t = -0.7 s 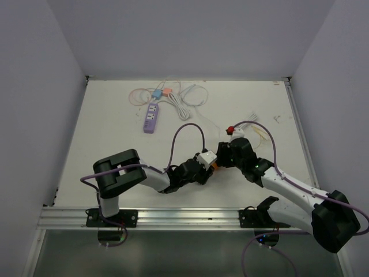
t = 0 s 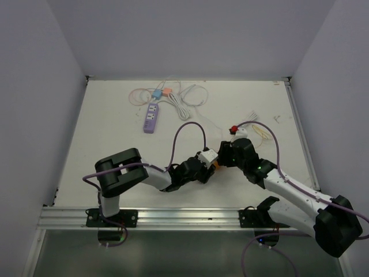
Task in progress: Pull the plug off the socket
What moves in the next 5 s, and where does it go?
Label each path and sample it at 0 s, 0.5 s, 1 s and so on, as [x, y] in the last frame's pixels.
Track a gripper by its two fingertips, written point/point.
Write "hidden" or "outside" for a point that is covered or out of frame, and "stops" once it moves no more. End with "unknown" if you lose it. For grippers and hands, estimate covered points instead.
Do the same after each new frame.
robot's left gripper: [207, 164]/[214, 171] [207, 164]/[214, 171] [207, 164]/[215, 171] [209, 165]/[216, 172] [210, 165]/[217, 172] [209, 164]/[216, 171] [209, 164]/[216, 170] [209, 164]/[216, 170] [208, 163]/[216, 169] [203, 162]/[210, 169] [199, 163]/[206, 170]
robot's right gripper: [215, 156]/[224, 155] [216, 157]/[225, 155] [215, 157]/[225, 155] [218, 156]/[228, 155] [218, 157]/[227, 155] [215, 156]/[224, 153] [217, 148]/[217, 148] [219, 147]/[224, 146] [221, 148]/[235, 146] [222, 145]/[237, 142] [214, 147]/[227, 143]

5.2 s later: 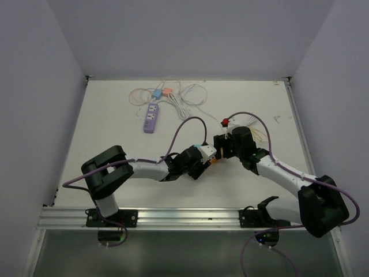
yellow plug: [221, 152] [221, 153] hidden hidden hidden [210, 128] [210, 131] stops
robot's left gripper: [196, 163]/[202, 170] [195, 163]/[202, 170] [196, 162]/[202, 169] [197, 161]/[203, 169] [197, 161]/[203, 169] [191, 167]/[198, 174] [191, 168]/[197, 175] [187, 167]/[198, 178] [183, 139]/[200, 151] [99, 103]/[126, 102] [49, 124]/[76, 116]
robot's right gripper: [213, 150]/[225, 146] [213, 152]/[224, 148] [215, 149]/[222, 147] [214, 149]/[221, 145] [219, 136]/[228, 133] [210, 123]/[219, 122] [207, 131]/[217, 131] [206, 133]/[224, 132] [228, 105]/[251, 107] [287, 113]/[317, 119] [298, 125]/[329, 129]

